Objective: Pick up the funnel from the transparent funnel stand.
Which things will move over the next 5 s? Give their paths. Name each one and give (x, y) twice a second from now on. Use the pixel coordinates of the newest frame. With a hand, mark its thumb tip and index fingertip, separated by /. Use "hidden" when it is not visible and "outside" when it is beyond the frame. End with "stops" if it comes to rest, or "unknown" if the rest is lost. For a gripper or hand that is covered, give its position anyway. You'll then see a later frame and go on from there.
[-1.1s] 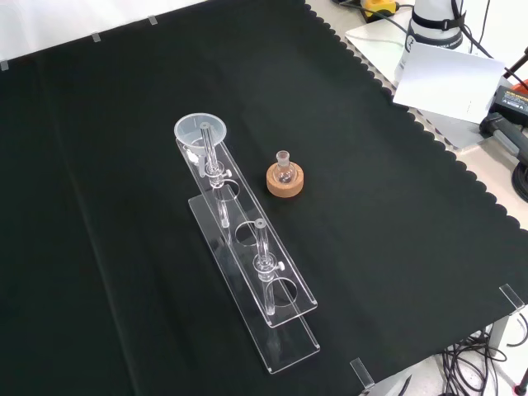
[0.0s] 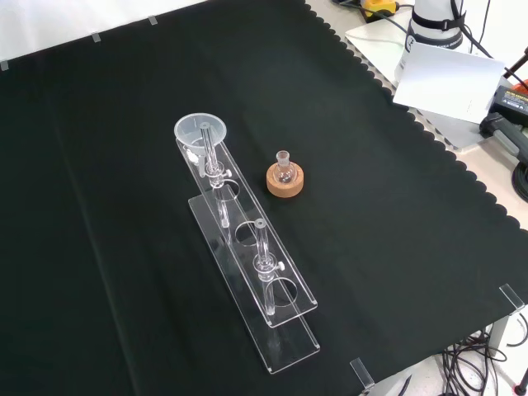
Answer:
white five-fingered robot hand: outside outside outside (238, 17)/(176, 6) (237, 40)/(172, 28) (240, 73)/(168, 65) (246, 100)/(168, 98) (247, 120)/(168, 123) (244, 132)/(166, 137) (240, 138)/(164, 144) (236, 141)/(161, 148)

